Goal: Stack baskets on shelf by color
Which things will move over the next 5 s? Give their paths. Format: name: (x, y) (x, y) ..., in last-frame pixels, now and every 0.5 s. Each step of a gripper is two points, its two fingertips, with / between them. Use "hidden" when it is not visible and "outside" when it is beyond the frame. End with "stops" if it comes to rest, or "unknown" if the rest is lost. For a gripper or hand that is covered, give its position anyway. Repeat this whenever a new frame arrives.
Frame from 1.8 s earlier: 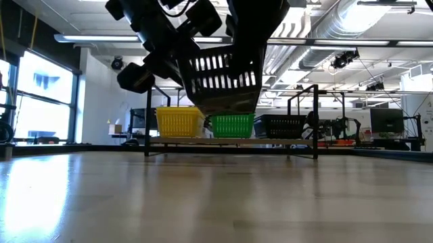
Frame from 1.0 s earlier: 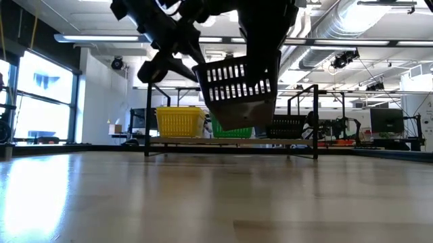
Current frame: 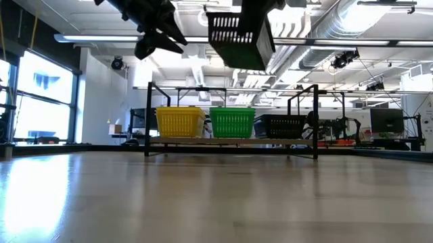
black slotted plastic basket: (241, 39) (260, 13) (278, 7) (274, 35) (272, 60) (272, 83) (275, 98) (274, 102) (276, 108) (278, 115) (279, 121)
robot's left gripper: (183, 52)/(186, 46) (182, 51)/(185, 45) (195, 34)/(198, 28) (195, 35)/(197, 29) (192, 39)/(195, 34) (189, 43)/(192, 38) stops
robot's right gripper: (240, 36)/(240, 36) (260, 12)/(260, 12) (283, 3)/(283, 3) (285, 35)/(285, 35) (284, 65)/(284, 65) (280, 74)/(280, 74) (287, 98)/(287, 98) (286, 103)/(286, 103) (287, 108)/(287, 108) (287, 112)/(287, 112) (287, 109)/(286, 108)

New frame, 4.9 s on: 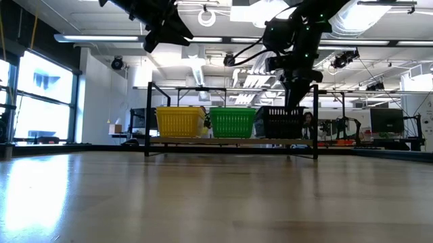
robot's left gripper: (189, 43)/(192, 38) (189, 43)/(192, 38) (189, 44)/(192, 39) (186, 27)/(188, 22) (162, 19)/(161, 12) (133, 22)/(130, 15) (123, 44)/(120, 38) (124, 70)/(121, 64) (124, 79)/(122, 73) stops
robot's right gripper: (288, 112)/(286, 111) (278, 98)/(278, 97) (280, 112)/(279, 111) (267, 88)/(268, 88) (242, 44)/(245, 46) (231, 0)/(234, 5) outside outside outside/(342, 0) (343, 22)/(339, 30) (341, 56)/(337, 63)

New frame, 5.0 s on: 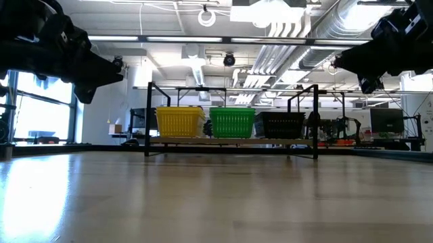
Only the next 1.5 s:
robot's right gripper: (341, 56)/(337, 63) (337, 67)/(334, 73) stops

